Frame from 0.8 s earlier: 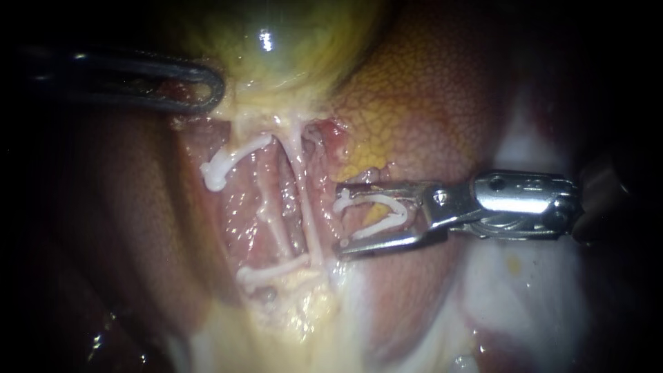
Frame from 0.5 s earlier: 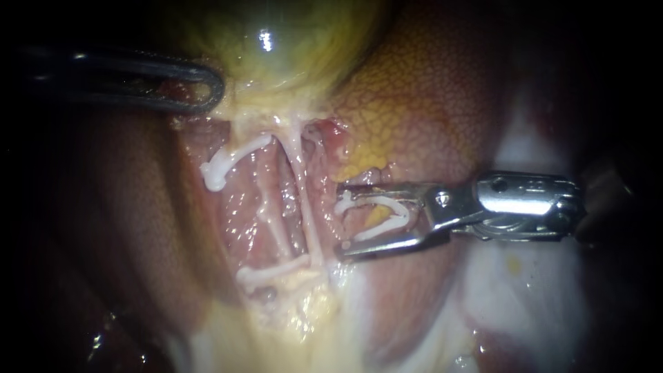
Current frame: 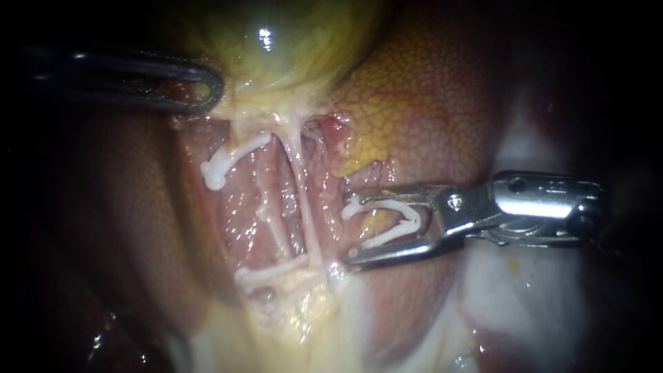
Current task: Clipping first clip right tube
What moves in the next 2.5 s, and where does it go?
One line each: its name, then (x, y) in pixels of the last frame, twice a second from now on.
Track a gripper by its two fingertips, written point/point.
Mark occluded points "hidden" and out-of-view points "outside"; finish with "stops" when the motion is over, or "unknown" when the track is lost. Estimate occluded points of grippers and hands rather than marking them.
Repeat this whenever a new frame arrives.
white surgical clip: (384, 221) (364, 212) (342, 231) (321, 250) (303, 263) (301, 254)
right gripper: (345, 197)/(345, 262) (325, 186)/(321, 254) (300, 209)/(305, 275) (275, 232)/(289, 295) (255, 251)/(273, 306) (254, 256)/(263, 277)

